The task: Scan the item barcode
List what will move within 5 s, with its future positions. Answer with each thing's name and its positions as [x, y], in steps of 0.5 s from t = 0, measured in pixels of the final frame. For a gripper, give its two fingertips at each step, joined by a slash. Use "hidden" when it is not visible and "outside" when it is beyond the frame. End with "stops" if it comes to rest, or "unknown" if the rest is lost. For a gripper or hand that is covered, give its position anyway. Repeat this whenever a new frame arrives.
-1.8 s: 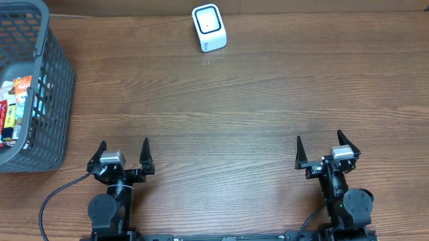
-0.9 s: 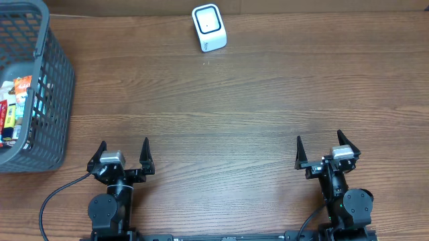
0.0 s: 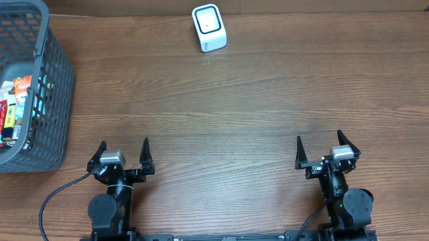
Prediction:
robot's left gripper: [109, 142]/[144, 140] [109, 142]/[144, 140] [109, 142]/[144, 140] [113, 136]/[149, 137] outside/[87, 184] outside outside outside/[51, 24] outside outside/[16, 86] outside/[20, 88]

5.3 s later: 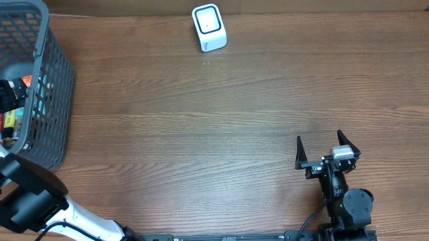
teal and orange snack packet: [25, 96] [25, 96] [25, 96] [25, 96] [24, 91] [19, 76] hidden [54, 25] [178, 70] [232, 114] [235, 119]
robot's left gripper: outside/[32, 95] [1, 100]/[37, 94] [19, 99]/[52, 95] [33, 109]/[58, 106] [36, 109]/[53, 106] [1, 83]/[21, 79] outside [64, 60]/[89, 53] [175, 85]/[195, 86] [224, 123]/[240, 126] [226, 127]/[243, 131]

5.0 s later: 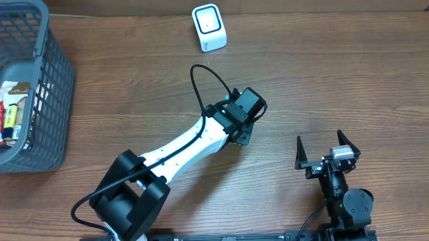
robot's left gripper: [226, 127]/[243, 131] [227, 129]/[243, 133] [219, 128]/[250, 135] [224, 115]/[256, 123] [225, 110]/[258, 118] [225, 113]/[253, 118] [228, 115]/[249, 118] [228, 120]/[245, 122] [228, 120]/[245, 122] [227, 123]/[241, 125] [225, 127]/[245, 131]

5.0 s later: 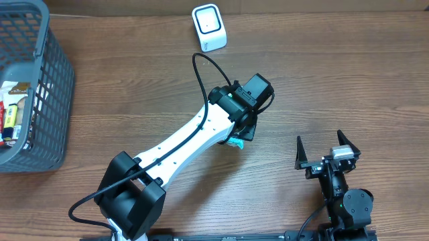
robot's left gripper: [225, 127]/[245, 131] [216, 101]/[248, 108] [88, 21]/[137, 16] outside outside outside/[7, 95] outside/[20, 106] [2, 127]/[33, 115] [12, 127]/[42, 114] [20, 124]/[46, 114] [32, 119]/[41, 115]

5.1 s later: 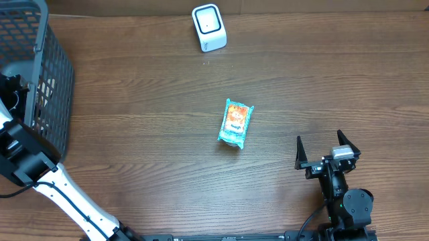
beige and brown snack pouch: [25, 107] [21, 105] hidden [13, 57] [45, 70] [97, 92] [150, 114] [170, 127] stops
yellow highlighter: hidden hidden hidden [7, 60] [40, 73] [97, 95] [153, 117] [178, 130] [192, 132] [209, 132] [213, 132]
robot's left gripper: [34, 118]/[39, 116] [28, 111]/[32, 110] outside outside [74, 48]/[77, 47] [139, 77]/[142, 77] [171, 114]/[173, 114] [166, 131]/[180, 128] [161, 134]/[181, 132] [160, 124]/[178, 123] [155, 127]/[171, 125]

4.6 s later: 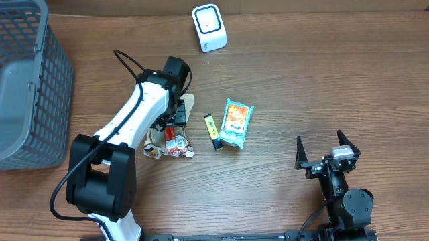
slim red packet: [169, 131] [163, 132] [158, 133] stops
robot's left gripper: [157, 124]/[176, 122] [154, 130]/[171, 128] [145, 134]/[161, 133] [147, 92]/[167, 90] [107, 88]/[126, 83] [94, 91]/[127, 80] stops
robot's right gripper: [299, 138]/[337, 132] [299, 138]/[337, 132] [299, 138]/[337, 132] [299, 138]/[337, 132] [299, 138]/[337, 132] [295, 137]/[332, 128] [290, 142]/[320, 133] [304, 116]/[338, 113] [262, 103]/[272, 106] [234, 118]/[246, 119] [238, 116]/[250, 117]

